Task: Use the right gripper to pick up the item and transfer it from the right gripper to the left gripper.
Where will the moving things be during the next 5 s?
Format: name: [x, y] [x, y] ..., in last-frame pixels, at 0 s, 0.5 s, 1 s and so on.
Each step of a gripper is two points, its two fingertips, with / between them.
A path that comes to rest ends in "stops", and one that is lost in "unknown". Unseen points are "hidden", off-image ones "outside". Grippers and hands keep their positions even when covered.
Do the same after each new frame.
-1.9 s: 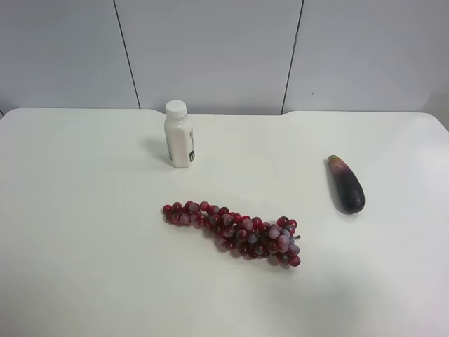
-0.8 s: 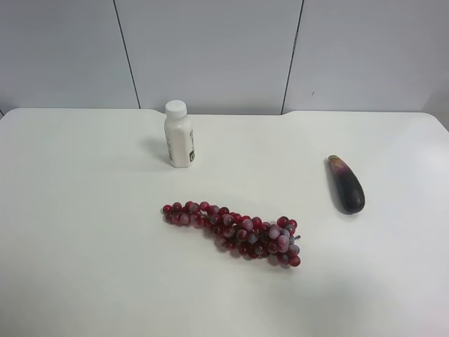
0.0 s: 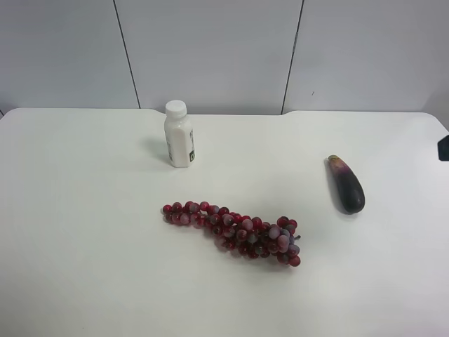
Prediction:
purple eggplant: [348, 185] [348, 185] [348, 185] [348, 185] [348, 185] [348, 184] [350, 178] [352, 157] [324, 153] [297, 149] [242, 167]
right gripper: [440, 160]/[448, 159] [389, 155]/[448, 153] [356, 177]/[416, 174] [335, 196]/[386, 192] [337, 204]/[375, 201] [342, 210]/[366, 208] [344, 205]/[368, 202] [345, 185]/[370, 182] [322, 185]/[346, 179] [299, 185]/[322, 176] [254, 212]/[277, 199]

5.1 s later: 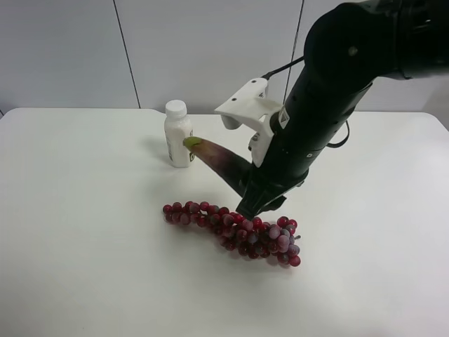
purple eggplant: [232, 171] [205, 194] [191, 217] [173, 226] [153, 218] [133, 210] [120, 207] [117, 208] stops
left gripper: outside outside outside [42, 157]/[45, 256] [70, 153]/[63, 252] [98, 150]/[82, 249] [113, 154]/[92, 240] [109, 171]/[90, 221] [108, 177]/[90, 214] stops
right gripper: [246, 218]/[269, 204] [234, 254]/[254, 231] [227, 278]/[246, 251] [212, 287]/[231, 257] [184, 279]/[206, 249] [157, 271]/[181, 241] [136, 271]/[166, 234] [124, 282]/[165, 228] [143, 290]/[186, 230] [199, 280]/[235, 218] [249, 222]/[282, 134]

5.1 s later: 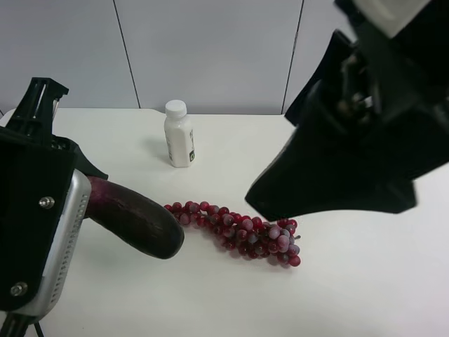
purple eggplant: [116, 209] [117, 209] [117, 210] [117, 211] [121, 208] [135, 199] [124, 166] [88, 133] [94, 163] [101, 191] [100, 206]
left gripper: [108, 177]/[90, 214] [108, 177]/[90, 214] [108, 178]/[90, 215] [108, 178]/[90, 215] [112, 175]/[94, 213] [123, 168]/[107, 208] [94, 157]/[94, 190] [65, 145]/[78, 162] [77, 170]/[91, 186] [81, 195]/[95, 211] [77, 208]/[100, 227]
right gripper: [257, 212]/[289, 119] [388, 327]/[389, 211] [441, 336]/[441, 239] [438, 336]/[448, 227] [436, 333]/[448, 221] outside outside outside outside outside outside

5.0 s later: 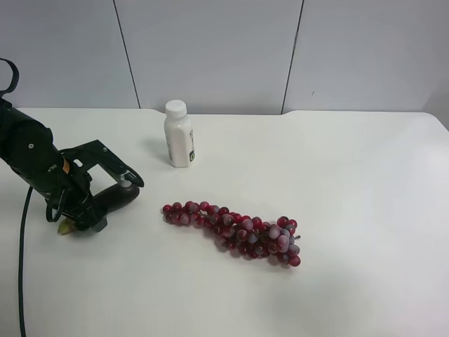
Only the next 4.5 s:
left gripper: [77, 208]/[100, 227] [70, 205]/[100, 224] [48, 204]/[73, 213] [0, 195]/[24, 216] outside outside outside outside outside outside

